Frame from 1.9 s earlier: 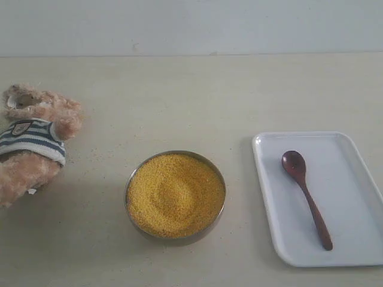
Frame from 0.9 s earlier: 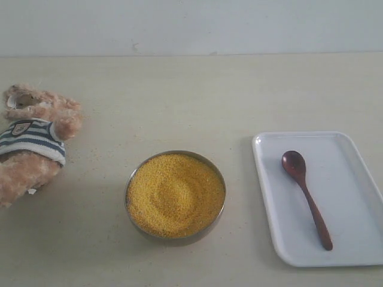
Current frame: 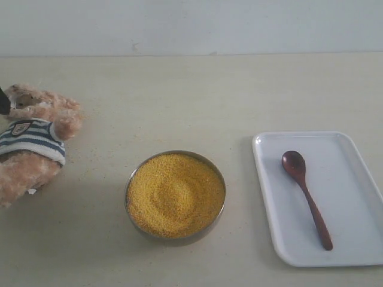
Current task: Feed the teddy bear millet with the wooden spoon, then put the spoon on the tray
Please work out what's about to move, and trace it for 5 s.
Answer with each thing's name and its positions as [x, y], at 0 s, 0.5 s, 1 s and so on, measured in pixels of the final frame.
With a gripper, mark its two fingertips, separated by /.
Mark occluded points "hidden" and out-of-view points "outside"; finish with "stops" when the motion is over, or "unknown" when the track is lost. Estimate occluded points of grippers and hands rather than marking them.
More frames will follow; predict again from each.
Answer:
teddy bear in striped shirt: [32, 142] [32, 142] [33, 131] [33, 119] [49, 125] [79, 150] [81, 146] [83, 142] [83, 142] [80, 139] [69, 129]
dark wooden spoon: [306, 195] [306, 195] [306, 195] [306, 195] [306, 195] [306, 195] [306, 195] [306, 195] [306, 195] [303, 191] [287, 171]
left gripper: outside [36, 157]/[0, 149] [36, 158]/[0, 146] [36, 159]/[0, 143] [36, 176]/[7, 143] [35, 207]/[22, 149] [38, 200]/[23, 144] [39, 194]/[24, 141] [39, 194]/[24, 141] [39, 193]/[23, 140] [37, 185]/[16, 136]
right gripper: outside outside outside outside outside outside outside outside outside [303, 216]/[320, 212] [294, 190]/[306, 185]

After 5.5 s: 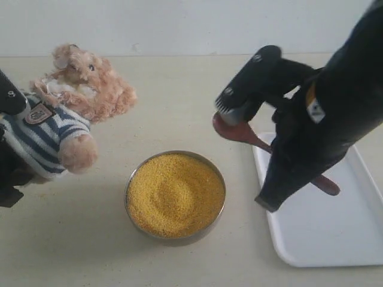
teddy bear in striped shirt: [57, 118] [51, 127] [51, 127] [51, 127] [51, 127] [51, 127] [57, 132] [63, 140] stops
dark wooden spoon: [271, 151] hidden hidden hidden hidden [217, 200] [197, 190] [145, 155] [85, 132] [72, 118] [66, 103]
left gripper: [35, 176]/[9, 132] [32, 179]/[6, 136] [32, 179]/[6, 136] [32, 179]/[6, 136] [32, 179]/[6, 136] [32, 179]/[6, 136] [30, 185]/[7, 139] [27, 193]/[8, 143] stops
right gripper: [285, 164]/[292, 157] [218, 206]/[223, 199] [217, 224]/[221, 216] [222, 218]/[226, 210] [230, 209]/[233, 200] [235, 209]/[239, 198] [213, 206]/[221, 195] [159, 175]/[169, 165] [96, 154]/[108, 146] [76, 136]/[89, 132] [65, 120]/[79, 119]

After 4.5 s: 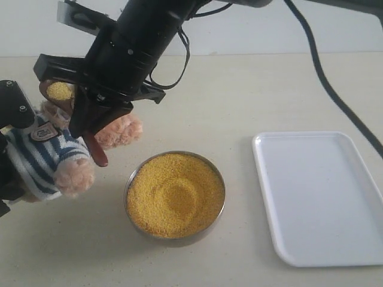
teddy bear in striped shirt: [63, 140] [63, 140] [63, 140] [63, 140] [56, 128] [41, 109] [39, 109] [39, 125] [39, 144] [40, 154] [41, 162]
dark wooden spoon: [72, 118] [66, 103] [64, 101] [63, 99] [132, 99] [278, 88] [313, 174] [318, 193] [316, 194] stops
left gripper: [26, 192]/[8, 142] [26, 192]/[8, 142] [26, 192]/[8, 142] [26, 192]/[8, 142] [31, 181]/[7, 135] [38, 164]/[3, 135] [39, 163]/[3, 135] [45, 171]/[5, 146] [51, 180]/[8, 161] [59, 182]/[9, 168] [66, 182]/[9, 172]
right gripper: [76, 136]/[89, 132] [65, 120]/[79, 119] [61, 114]/[76, 117] [58, 108]/[73, 116] [140, 119]/[153, 114] [282, 110]/[294, 106] [313, 196]/[326, 194] outside outside outside outside

